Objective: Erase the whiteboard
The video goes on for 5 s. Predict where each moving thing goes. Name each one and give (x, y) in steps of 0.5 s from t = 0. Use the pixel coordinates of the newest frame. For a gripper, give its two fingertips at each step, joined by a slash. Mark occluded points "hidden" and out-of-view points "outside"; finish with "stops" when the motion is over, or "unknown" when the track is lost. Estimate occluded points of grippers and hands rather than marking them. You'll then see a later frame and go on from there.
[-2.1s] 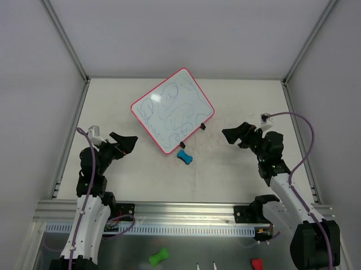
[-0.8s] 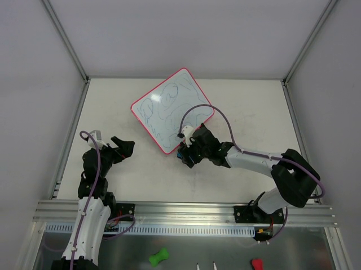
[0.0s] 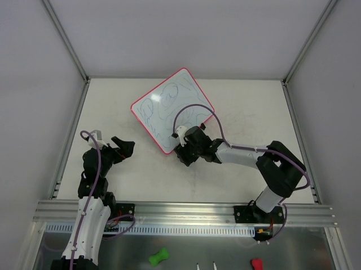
blue bone-shaped eraser: (184, 157) (184, 157) (184, 157) (177, 151) (162, 130) (150, 111) (148, 105) (146, 105) (145, 105) (143, 106) (144, 111)
robot's left gripper: (119, 147)/(133, 141) (119, 147)/(133, 142) (119, 147)/(133, 142) (121, 148)/(134, 142) (125, 141)/(137, 136) (120, 125)/(130, 120) (122, 106)/(127, 104) (125, 105)/(130, 103) (129, 106)/(132, 104) (133, 105)/(135, 104) (133, 105)/(135, 105)
robot's right gripper: (181, 160)/(188, 152) (182, 159)/(187, 153) (183, 159)/(186, 155) (179, 160)/(182, 156) (165, 136)/(168, 132) (149, 111)/(154, 107) (148, 106)/(152, 102) (146, 107)/(150, 104) (145, 107)/(149, 103) (143, 108)/(147, 104) (145, 115)/(149, 112)

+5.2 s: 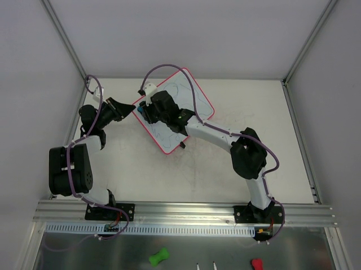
blue bone-shaped eraser: (144, 113) (141, 114) (142, 112) (150, 102) (153, 94) (144, 102) (145, 105) (158, 104) (156, 113) (150, 121) (151, 127)
robot's right gripper: (144, 114)/(148, 111) (141, 116)/(145, 113) (141, 114)/(145, 111) (152, 96)/(156, 94) (155, 94)/(159, 92) (138, 107)/(142, 104) (145, 106)/(149, 103) (162, 104)/(166, 101) (154, 116)/(158, 112) (149, 122)/(152, 118) (151, 128)/(154, 124)

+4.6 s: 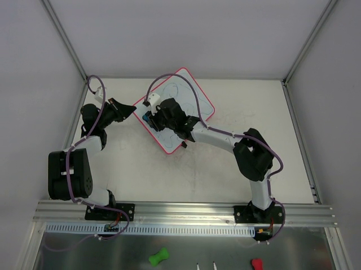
blue bone-shaped eraser: (149, 121) (152, 128) (159, 135) (165, 142) (169, 144) (172, 141) (178, 126) (179, 114) (172, 106) (166, 97) (163, 95)
robot's left gripper: (135, 107)/(136, 106) (135, 107)/(136, 106) (135, 106)/(136, 106) (135, 106)/(136, 106) (136, 105)/(136, 105) (136, 106)/(137, 105) (135, 108)/(140, 107) (138, 109)/(144, 108) (145, 111)/(150, 111) (147, 113)/(150, 112) (152, 113)/(152, 113)
robot's right gripper: (149, 123)/(152, 119) (152, 129)/(155, 125) (159, 137)/(163, 133) (165, 143)/(169, 140) (168, 146)/(172, 144) (172, 140)/(175, 137) (178, 124)/(182, 121) (179, 114)/(183, 111) (171, 107)/(175, 104) (165, 98)/(169, 96) (162, 96)/(166, 93)

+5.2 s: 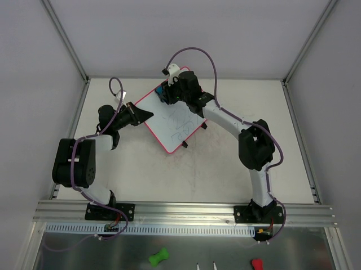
blue bone-shaped eraser: (162, 94) (162, 89) (172, 81) (180, 83) (167, 99) (166, 103) (168, 107) (170, 113) (163, 118) (166, 122) (174, 125)
robot's right gripper: (161, 96)/(165, 93) (160, 93)/(163, 90) (174, 81)/(178, 79) (180, 80)/(184, 79) (165, 102)/(169, 100) (156, 107)/(160, 104) (175, 105)/(179, 104) (171, 113)/(175, 111) (160, 122)/(163, 119) (163, 122)/(167, 120) (173, 126)/(177, 125)

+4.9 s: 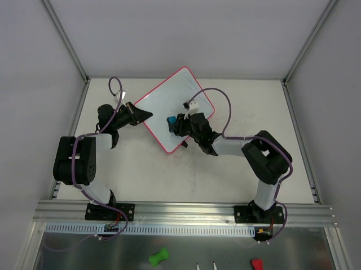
blue bone-shaped eraser: (173, 125) (176, 126) (172, 127) (166, 123) (184, 108) (197, 105) (192, 106) (170, 107) (178, 90) (187, 87) (202, 93)
robot's right gripper: (171, 125)/(175, 124) (175, 126)/(179, 125) (169, 128)/(173, 126) (165, 124)/(169, 122) (182, 109)/(186, 108) (196, 106)/(199, 106) (192, 107)/(196, 106) (164, 112)/(168, 110) (177, 91)/(181, 91) (186, 88)/(190, 88) (201, 94)/(205, 95)

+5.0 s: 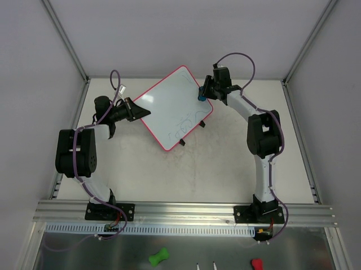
blue bone-shaped eraser: (202, 93) (195, 83) (181, 72) (178, 71) (189, 69) (183, 69) (177, 72) (185, 65) (189, 67) (196, 77) (193, 75)
robot's right gripper: (201, 94)/(205, 95) (194, 82)/(198, 83) (176, 74)/(180, 74) (177, 72)/(181, 73) (193, 68)/(197, 70) (181, 70)/(185, 70) (175, 74)/(179, 73) (184, 65)/(188, 66) (189, 65)/(193, 66) (195, 79)/(199, 80) (192, 77)/(196, 78)

